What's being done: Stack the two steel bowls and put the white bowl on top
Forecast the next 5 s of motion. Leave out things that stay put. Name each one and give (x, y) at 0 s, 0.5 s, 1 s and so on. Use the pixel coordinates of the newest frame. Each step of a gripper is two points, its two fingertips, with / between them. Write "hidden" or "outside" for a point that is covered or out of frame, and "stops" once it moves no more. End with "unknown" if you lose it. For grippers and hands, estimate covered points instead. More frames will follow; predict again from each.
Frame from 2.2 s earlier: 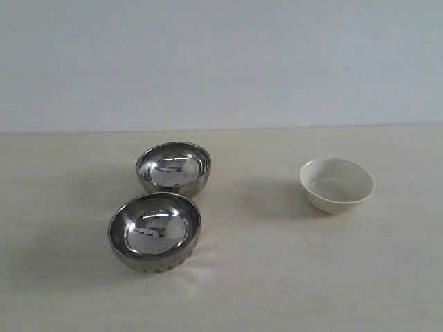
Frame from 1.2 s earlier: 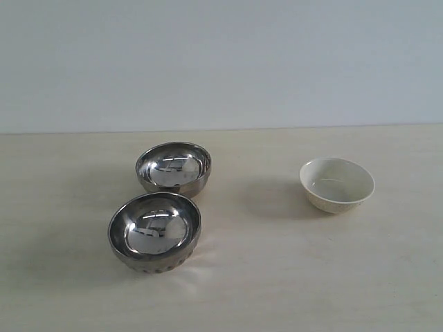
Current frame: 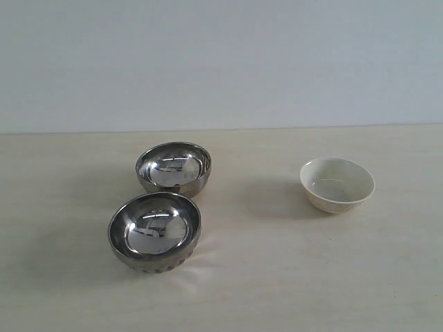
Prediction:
smooth steel bowl: (173, 170) (173, 170) (173, 170) (173, 170) (173, 170) (173, 170) (173, 170) (174, 171) (176, 172) (173, 160) (167, 141)
robot's left gripper: outside outside (11, 109)/(15, 108) (35, 146)/(68, 135) (65, 138)/(93, 129) (70, 129)/(98, 123) (121, 143)/(147, 140) (127, 167)/(152, 165) (148, 171)/(162, 170) (150, 171)/(153, 171) (145, 132)/(147, 132)

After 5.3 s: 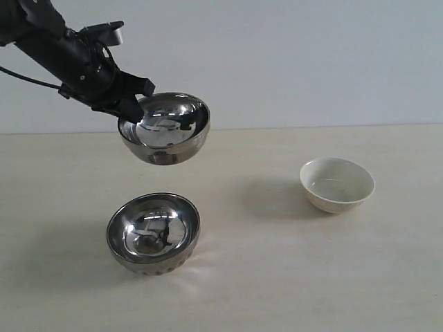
smooth steel bowl: (164, 129) (212, 145) (238, 175) (247, 201) (254, 221) (259, 236) (258, 242) (257, 251) stops
robot's left gripper: (138, 118)/(141, 118) (182, 126)/(184, 126) (206, 160)/(208, 161) (239, 172)/(242, 173) (241, 185)/(244, 186) (233, 210)/(235, 211) (233, 211)/(235, 212) (231, 226)/(234, 226) (232, 225)/(234, 226) (225, 211)/(245, 219) (185, 172)/(206, 179)

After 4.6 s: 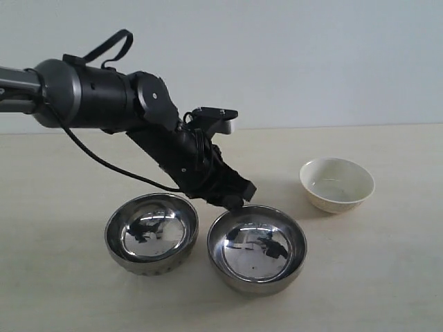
steel bowl with dimpled base: (152, 234) (152, 234) (152, 234) (152, 234) (150, 234) (150, 234) (150, 234) (150, 234) (150, 235) (142, 230) (158, 208)
robot's left gripper: (224, 201)/(245, 208) (170, 173)/(190, 181) (131, 189)/(153, 198) (102, 199)/(125, 209) (103, 216)/(126, 222) (107, 229)/(129, 235) (108, 232)/(130, 238) (109, 232)/(129, 237) (120, 231)/(124, 232) (113, 217)/(115, 218) (127, 199)/(130, 199)

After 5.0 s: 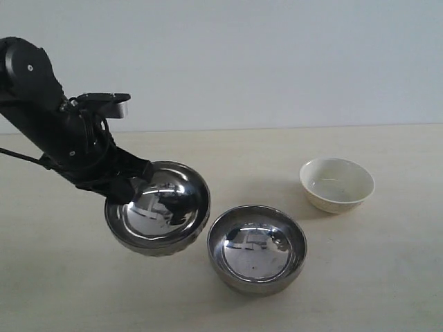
steel bowl with dimpled base: (158, 208) (181, 187) (186, 184) (190, 182) (190, 183) (200, 186) (224, 194) (239, 197) (251, 206) (258, 225) (255, 235)
robot's left gripper: (127, 199)/(130, 199) (152, 183)/(154, 183) (157, 179)/(160, 179) (160, 180)/(162, 180) (160, 180)/(162, 180) (162, 181)/(165, 181) (198, 189)/(201, 189) (213, 178)/(216, 178) (221, 191)/(224, 191) (230, 208)/(233, 209) (227, 224)/(229, 225)

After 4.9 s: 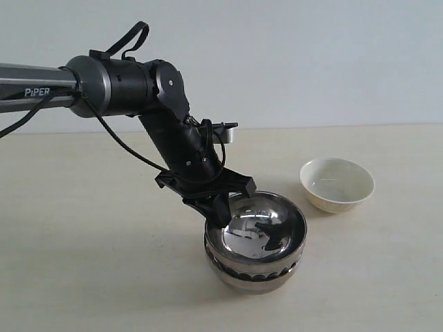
smooth steel bowl: (254, 249) (250, 246) (250, 245) (249, 245) (248, 245) (243, 243) stops
steel bowl with dimpled base: (256, 235) (253, 233) (251, 233) (250, 233) (249, 234) (243, 234) stops
robot's left gripper: (227, 224)/(229, 225) (218, 222)/(242, 226) (216, 218)/(245, 223) (217, 194)/(247, 197) (213, 211)/(223, 213) (202, 211)/(209, 213) (203, 211)/(208, 213) (185, 175)/(206, 182) (163, 166)/(165, 167) (97, 148)/(100, 148) (25, 200)/(27, 199)

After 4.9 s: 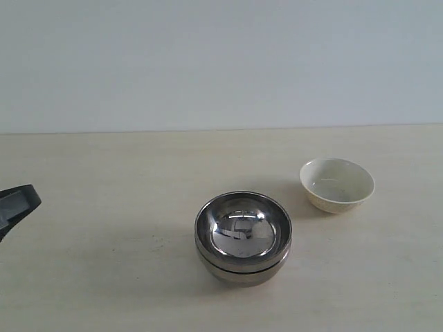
robot's left gripper: (29, 196)/(32, 195) (23, 198)/(26, 197) outside outside outside outside outside stops

